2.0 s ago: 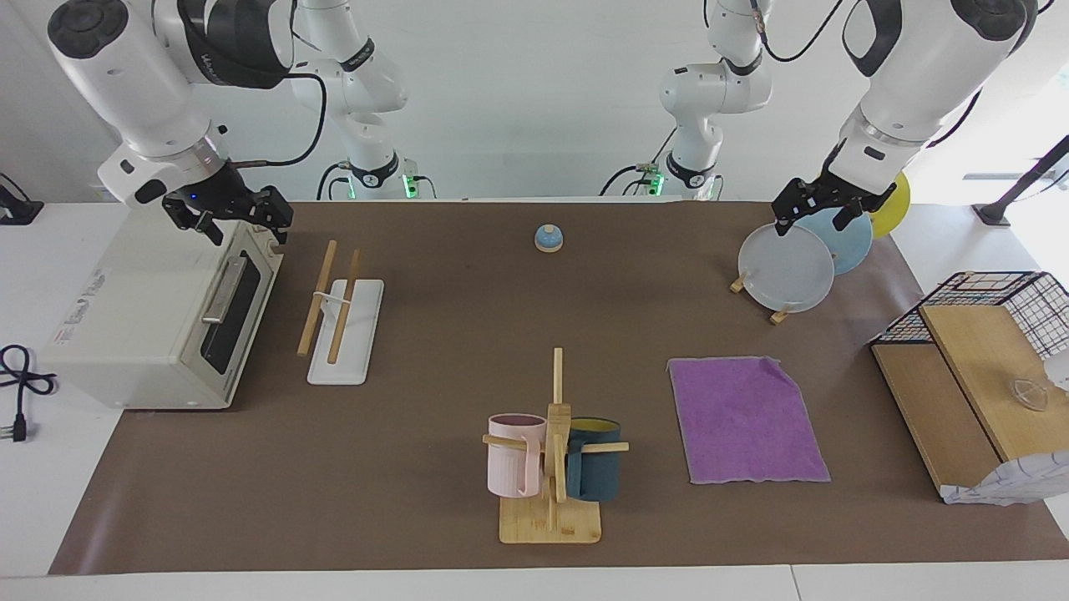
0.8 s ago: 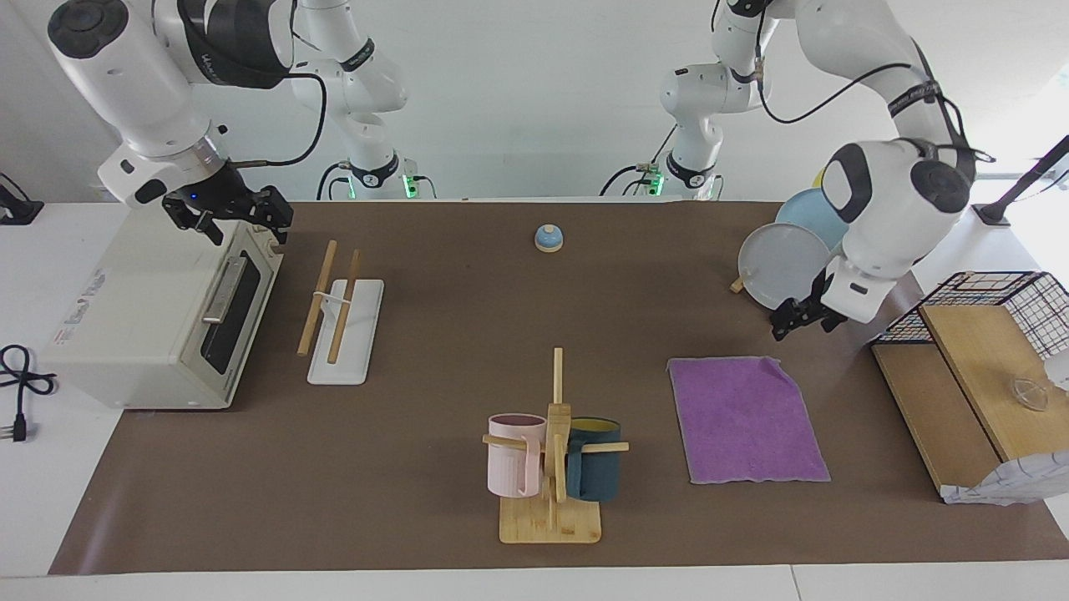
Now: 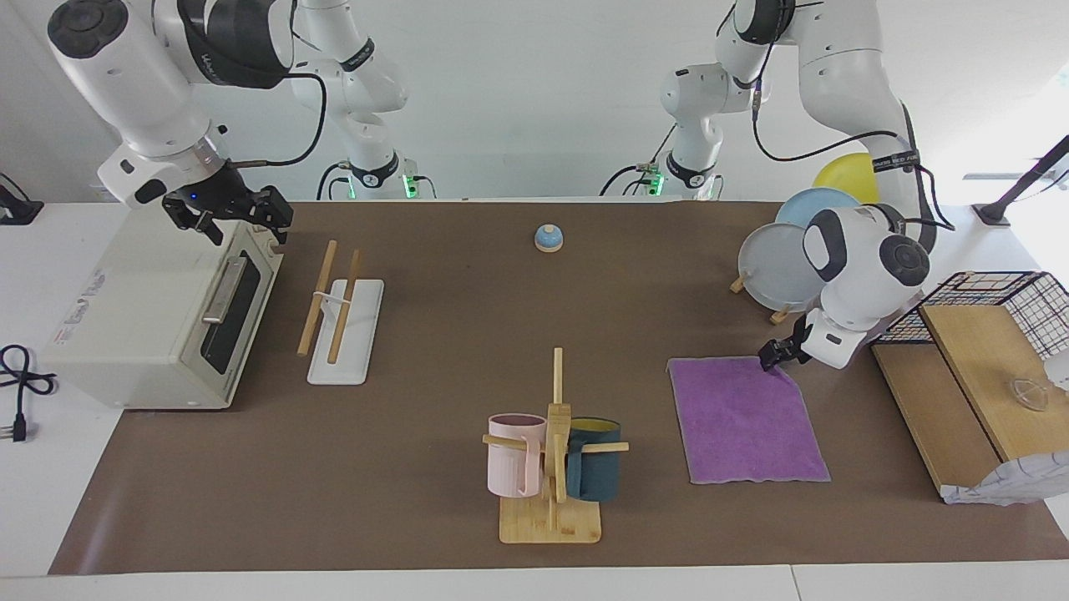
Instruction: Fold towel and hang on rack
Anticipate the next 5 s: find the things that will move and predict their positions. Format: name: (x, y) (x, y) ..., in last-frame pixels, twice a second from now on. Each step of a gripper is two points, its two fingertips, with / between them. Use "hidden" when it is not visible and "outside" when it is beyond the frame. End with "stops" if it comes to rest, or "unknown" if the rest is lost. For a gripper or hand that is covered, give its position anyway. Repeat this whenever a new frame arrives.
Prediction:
purple and grey towel: (747, 419) (747, 419) (747, 419) (748, 419) (719, 419) (703, 414) stops
robot's left gripper: (766, 370)/(800, 362) (771, 369)/(790, 365) (781, 367)/(782, 367) (784, 363)/(785, 363) (704, 356)/(705, 356) (667, 353)/(677, 354) (688, 352)/(734, 353) (707, 374)/(743, 377) (699, 382)/(733, 385) (699, 388)/(732, 392) (706, 393)/(718, 395)

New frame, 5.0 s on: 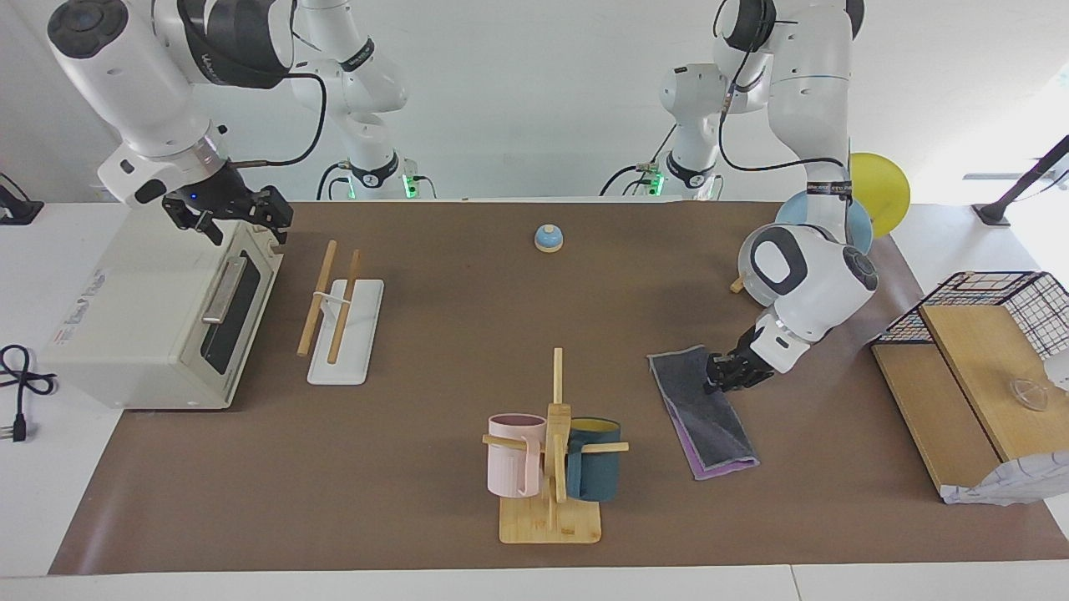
purple and grey towel: (703, 414) (703, 412) (702, 370) (659, 335) (650, 327) (643, 321) stops
robot's left gripper: (707, 394)/(718, 395) (710, 394)/(711, 394) (707, 367)/(708, 367) (663, 321)/(663, 320) (663, 321)/(663, 320) (656, 315)/(655, 313) stops
robot's right gripper: (221, 241)/(281, 239) (221, 241)/(281, 239) (221, 241)/(281, 239) (254, 243)/(310, 237) (373, 238)/(407, 248) (452, 249)/(468, 269) (540, 251)/(536, 283) (590, 256)/(587, 286) (600, 266)/(594, 297) (612, 272)/(607, 303) (621, 280)/(616, 313)

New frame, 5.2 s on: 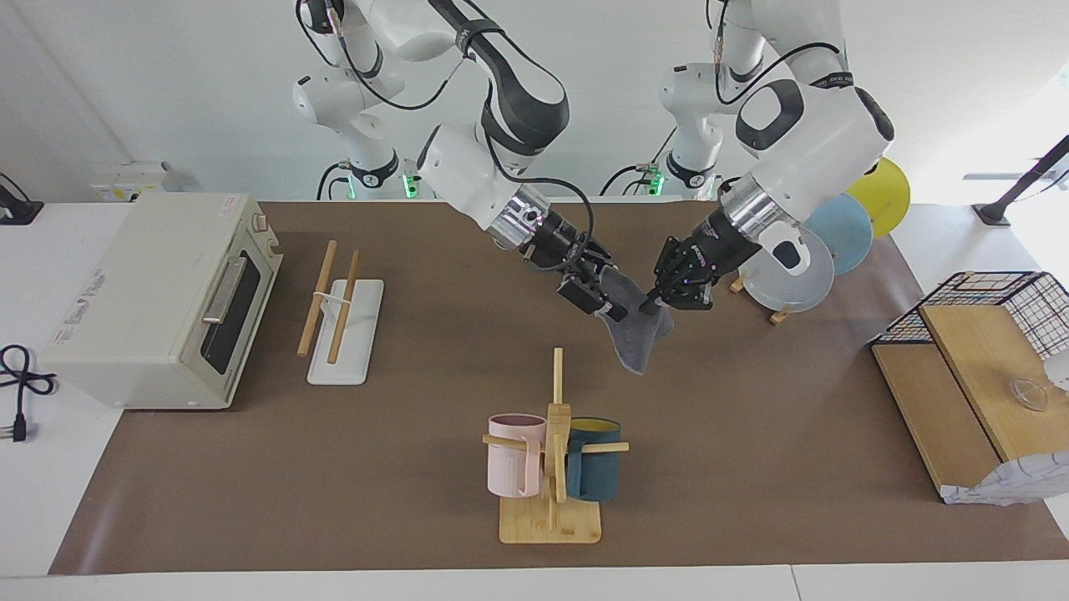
purple and grey towel: (635, 322) (629, 328) (624, 328) (615, 326) (572, 322) (489, 326) (409, 318) (360, 307) (336, 299) (325, 295) (336, 297)
robot's left gripper: (646, 312)/(646, 310) (644, 311)/(643, 309) (644, 312)/(643, 309) (653, 325)/(636, 288) (649, 294)/(622, 251) (689, 302)/(680, 263) (769, 296)/(786, 271) (785, 256)/(834, 246) (756, 221)/(811, 223) (765, 227)/(822, 229) (767, 228)/(825, 230)
robot's right gripper: (626, 287)/(622, 316) (627, 309)/(627, 310) (627, 309)/(627, 310) (629, 310)/(629, 310) (581, 305)/(582, 305) (493, 302)/(495, 302) (408, 300)/(409, 300) (345, 287)/(346, 287) (285, 280)/(286, 279) (290, 275)/(291, 275) (282, 275)/(303, 273)

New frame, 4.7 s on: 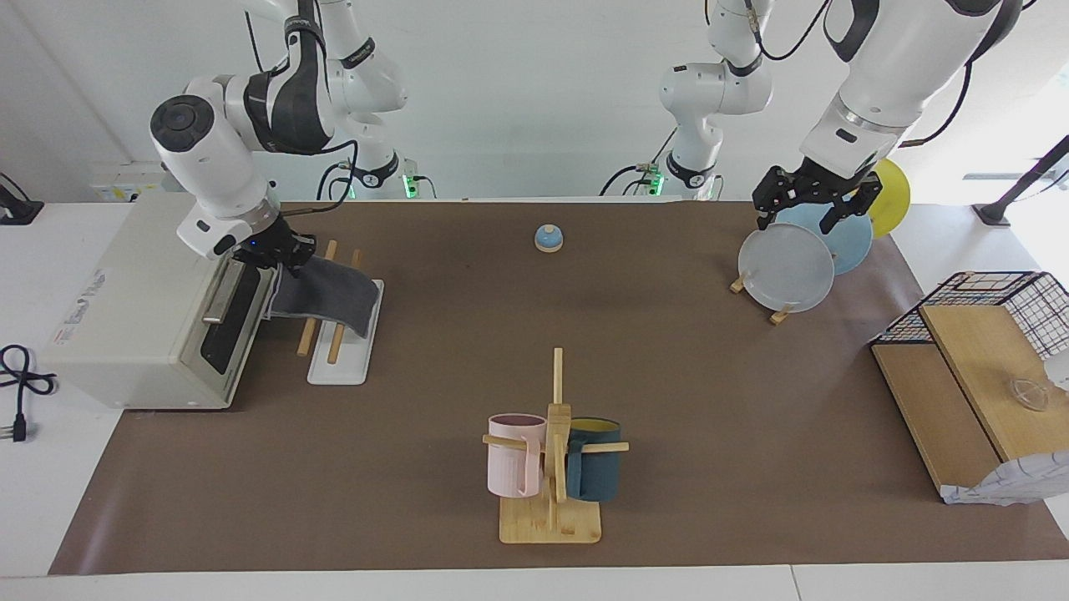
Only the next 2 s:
robot's right gripper: (292, 275)/(295, 274) (268, 274)/(311, 270) (238, 255)/(295, 251) (217, 238)/(278, 234) (226, 241)/(288, 235)

